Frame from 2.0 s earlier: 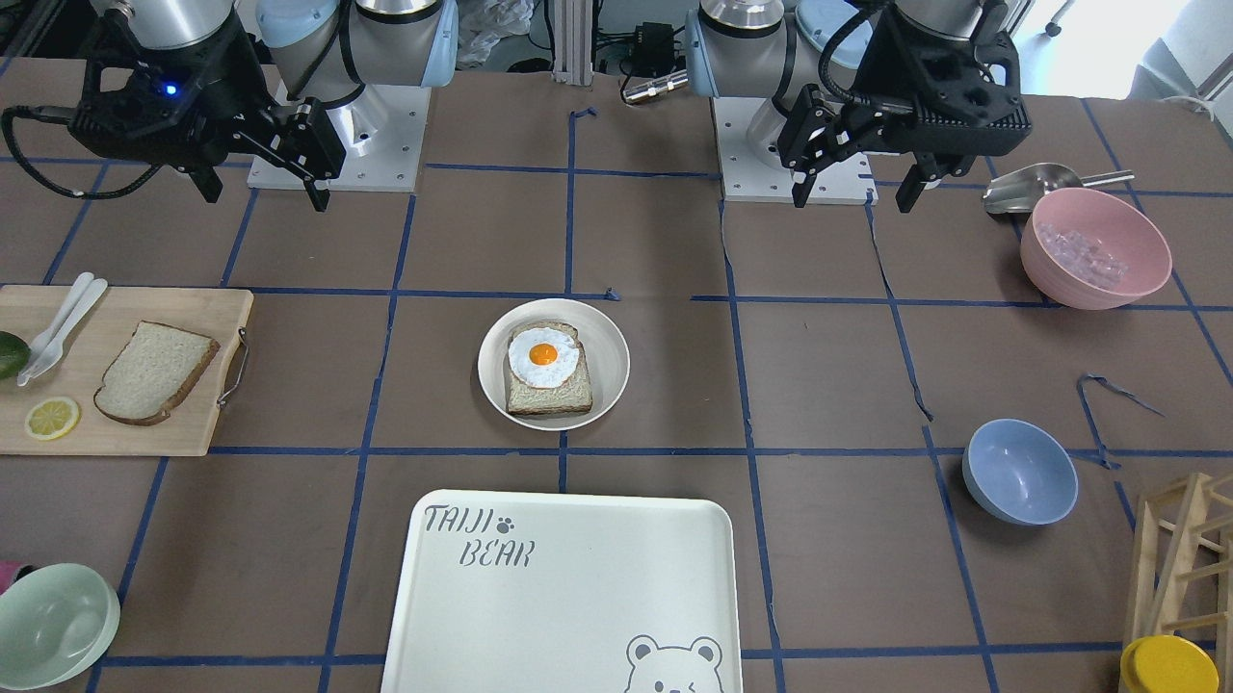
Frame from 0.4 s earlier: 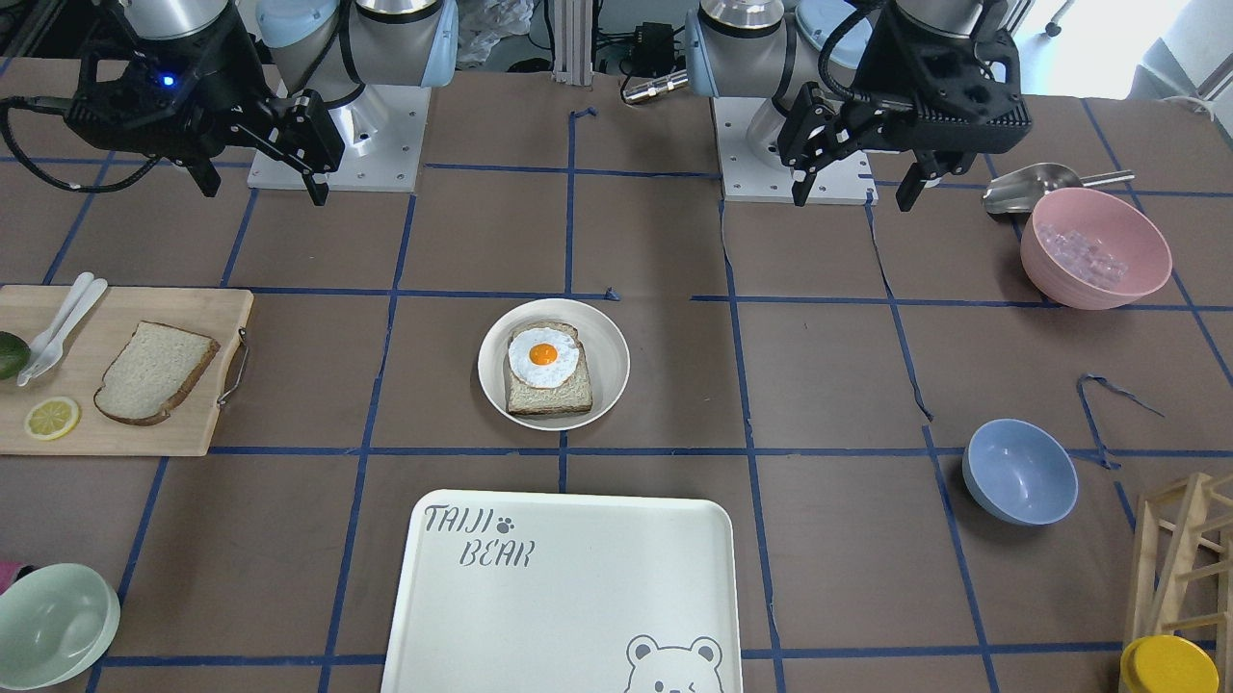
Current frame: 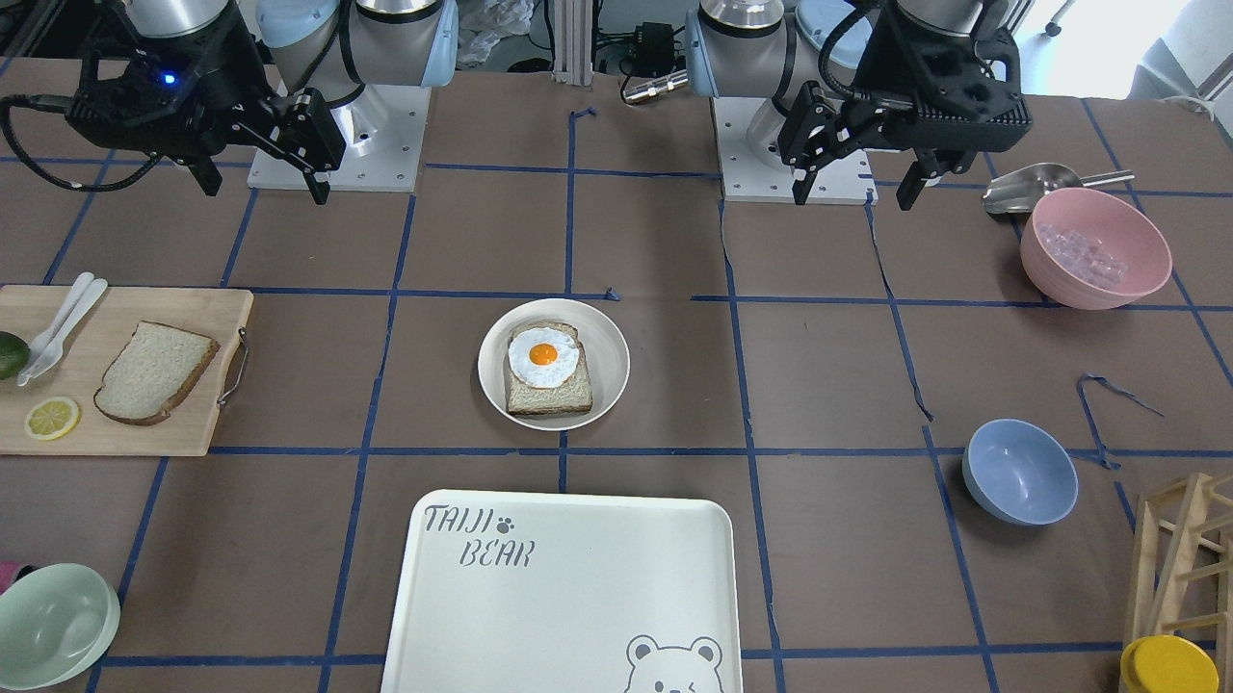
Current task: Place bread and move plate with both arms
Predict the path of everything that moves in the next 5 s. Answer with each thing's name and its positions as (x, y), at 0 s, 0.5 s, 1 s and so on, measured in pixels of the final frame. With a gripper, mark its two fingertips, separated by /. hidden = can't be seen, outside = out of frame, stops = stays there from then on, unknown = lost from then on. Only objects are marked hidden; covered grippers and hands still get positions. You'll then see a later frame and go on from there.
robot's right gripper: (321, 198)/(221, 191) (320, 198)/(220, 190) (318, 212)/(220, 204) (311, 256)/(216, 247) (220, 317)/(130, 295) (181, 363)/(126, 343) (185, 389)/(139, 371) (180, 401)/(141, 383) (183, 410)/(143, 392) stops

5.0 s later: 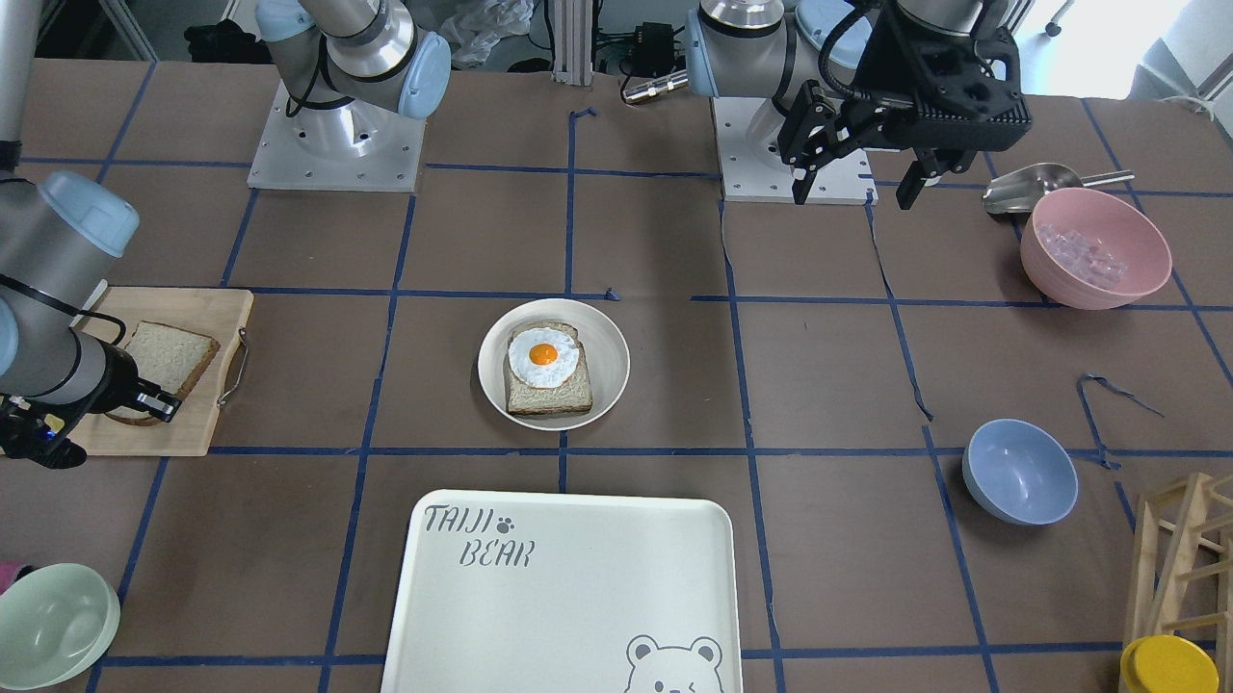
plain bread slice: (154, 372) (154, 366) (158, 359) (255, 346) (352, 333) (454, 326) (530, 336) (541, 342) (539, 348) stops
robot's left gripper: (897, 203)/(801, 198) (897, 203)/(801, 198) (896, 203)/(801, 198) (897, 202)/(801, 198) (897, 202)/(802, 198) (897, 202)/(801, 198) (899, 203)/(803, 199) (899, 205)/(805, 202) (896, 203)/(802, 200) (897, 206)/(803, 202) (881, 244)/(793, 240)
robot's right gripper: (177, 407)/(153, 396) (163, 401)/(160, 399) (162, 381)/(159, 380) (174, 347)/(172, 346) (303, 341)/(301, 340) (458, 336)/(456, 334) (534, 341)/(532, 339) (541, 351)/(540, 350) (557, 367)/(553, 365) (572, 395)/(518, 371) (488, 388)/(408, 372)

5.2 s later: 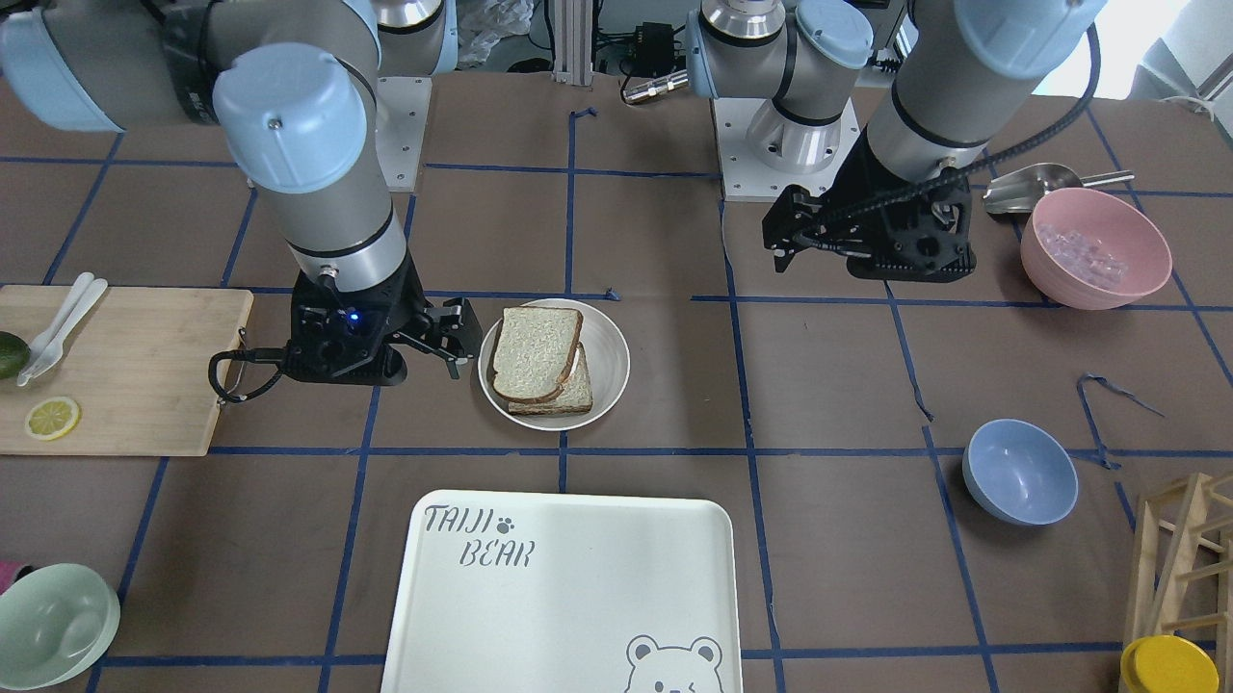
plain bread slice: (536, 352) (536, 352) (536, 352) (536, 352) (536, 352) (536, 352) (521, 354) (506, 357) (501, 389) (511, 461) (520, 532)
round white plate: (553, 364) (553, 364) (553, 364) (553, 364) (553, 364) (553, 364) (543, 365) (532, 367) (531, 400) (541, 473) (552, 546)
toast with fried egg: (547, 370) (547, 370) (547, 370) (547, 370) (547, 370) (547, 370) (536, 372) (525, 374) (523, 408) (533, 482) (543, 557)
robot's left gripper: (867, 268)/(782, 264) (813, 333)/(737, 331) (709, 342)/(644, 350) (659, 350)/(597, 361) (652, 353)/(597, 362) (640, 353)/(606, 358) (618, 356)/(614, 356) (613, 354)/(610, 354) (612, 364)/(609, 364) (631, 444)/(629, 444) (644, 536)/(641, 537)
robot's right gripper: (457, 369)/(370, 365) (411, 281)/(317, 288) (369, 256)/(274, 260) (362, 242)/(265, 246) (359, 244)/(260, 247) (355, 250)/(256, 253) (355, 247)/(256, 250) (354, 249)/(255, 251) (354, 249)/(255, 251) (353, 249)/(253, 251) (343, 249)/(243, 250)

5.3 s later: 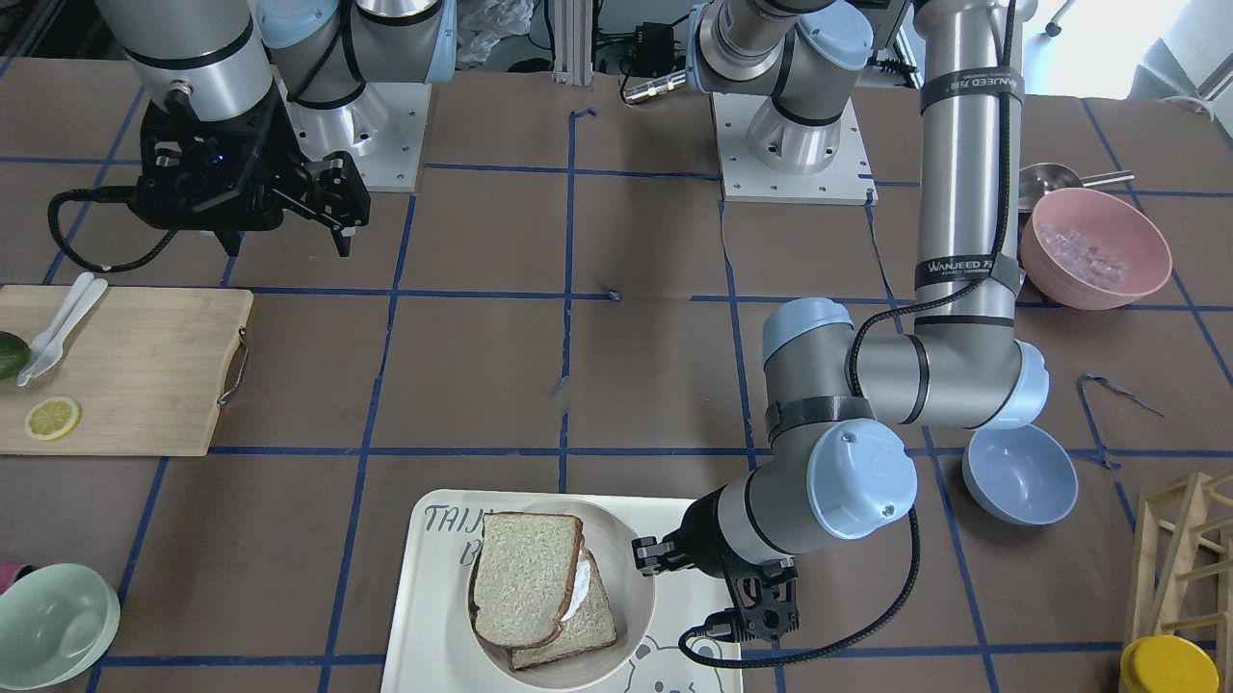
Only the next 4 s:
robot's left gripper: (648, 563)/(646, 563) (649, 571)/(647, 571) (683, 569)/(651, 575) (737, 491)/(663, 501) (749, 365)/(670, 365) (814, 276)/(730, 278) (850, 274)/(756, 264) (882, 264)/(785, 260) (897, 265)/(799, 266)
robot's right gripper: (343, 249)/(242, 249) (343, 249)/(242, 249) (343, 249)/(243, 249) (341, 247)/(241, 247) (332, 242)/(233, 240) (331, 239)/(231, 238) (330, 238)/(230, 237) (335, 235)/(234, 236) (337, 224)/(237, 229)

